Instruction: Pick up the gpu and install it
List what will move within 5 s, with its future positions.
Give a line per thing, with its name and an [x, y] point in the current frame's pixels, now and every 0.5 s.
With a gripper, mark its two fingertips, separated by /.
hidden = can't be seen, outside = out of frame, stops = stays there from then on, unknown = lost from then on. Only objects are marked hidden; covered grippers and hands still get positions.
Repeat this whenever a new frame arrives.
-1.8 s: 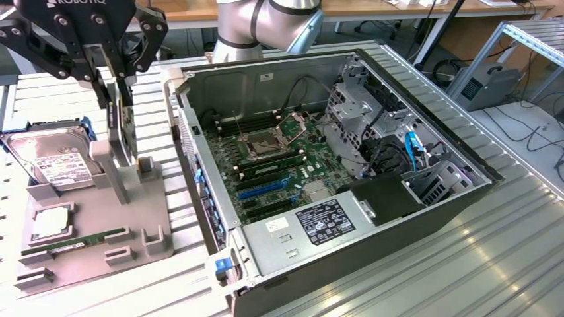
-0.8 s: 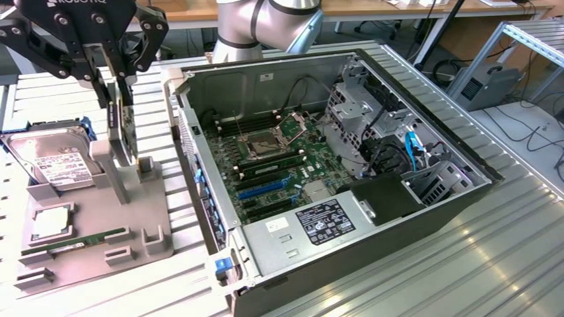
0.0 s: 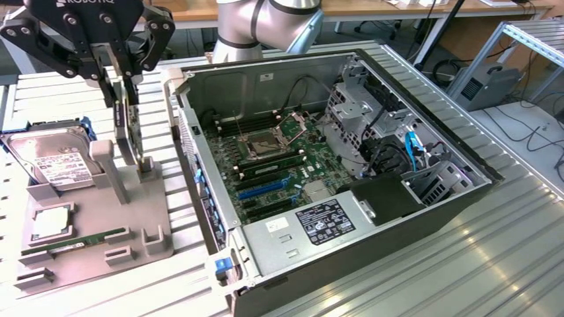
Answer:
graphics card: [125, 118] [130, 117] [135, 117] [138, 116] [142, 115] [146, 114] [150, 113] [154, 113] [157, 112] [159, 112] [162, 111]
gripper: [199, 85]/[186, 86] [203, 85]/[189, 86] [207, 85]/[193, 85] [210, 84]/[197, 85] [213, 84]/[199, 85] [216, 84]/[203, 84] [219, 84]/[206, 84] [221, 84]/[208, 84] [224, 83]/[211, 84] [226, 83]/[213, 84] [230, 83]/[217, 83]

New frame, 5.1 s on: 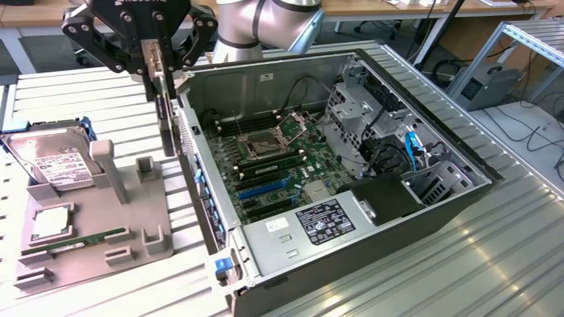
graphics card: [163, 111] [167, 110] [172, 110] [176, 109] [181, 108] [186, 107] [190, 106] [194, 106] [199, 105] [203, 104] [207, 104]
gripper: [230, 83]/[217, 83] [233, 83]/[221, 83] [237, 82]/[224, 83] [241, 82]/[228, 83] [244, 82]/[232, 82] [248, 82]/[235, 82] [252, 81]/[240, 82] [256, 81]/[243, 82] [259, 81]/[247, 81] [262, 81]/[250, 81] [266, 80]/[253, 81]

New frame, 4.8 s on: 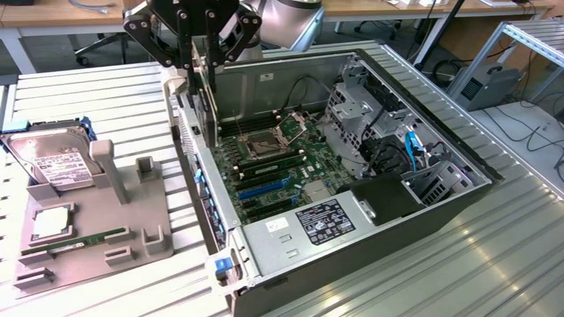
graphics card: [205, 104] [210, 103] [214, 103] [218, 103] [223, 102] [228, 101] [233, 100] [237, 99] [243, 99] [248, 99] [254, 99]
gripper: [264, 80]/[252, 81] [268, 80]/[256, 81] [272, 80]/[260, 80] [276, 80]/[264, 80] [280, 79]/[268, 80] [284, 79]/[272, 80] [287, 79]/[276, 79] [291, 79]/[279, 79] [295, 78]/[283, 79] [300, 78]/[289, 79] [305, 78]/[293, 79]

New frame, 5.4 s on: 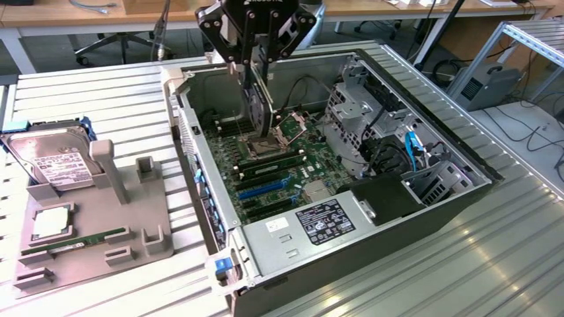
graphics card: [258, 99] [262, 99] [266, 100] [271, 100] [274, 101] [278, 101] [281, 102] [285, 103] [288, 103] [291, 104] [294, 105]
gripper: [308, 79]/[297, 79] [313, 80]/[302, 81] [316, 81]/[305, 82] [320, 82]/[309, 82] [323, 83]/[312, 83] [326, 83]/[315, 84] [329, 84]/[319, 85] [332, 85]/[322, 86] [335, 86]/[324, 86] [338, 87]/[328, 87] [340, 87]/[330, 88]

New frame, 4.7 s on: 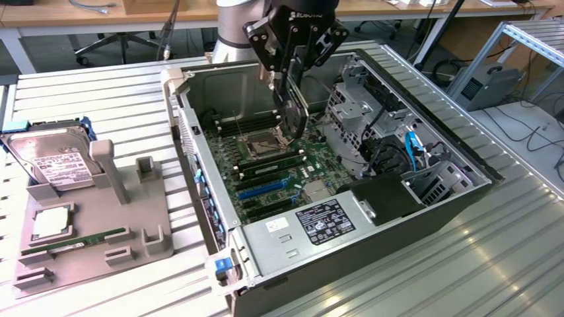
graphics card: [293, 105] [295, 106] [297, 107] [300, 109] [303, 110] [304, 111] [306, 112] [307, 113] stops
gripper: [339, 87]/[328, 87] [341, 87]/[331, 88] [343, 88]/[333, 89] [346, 90]/[336, 91] [349, 92]/[339, 92] [351, 94]/[341, 95] [352, 96]/[342, 97] [353, 99]/[344, 99] stops

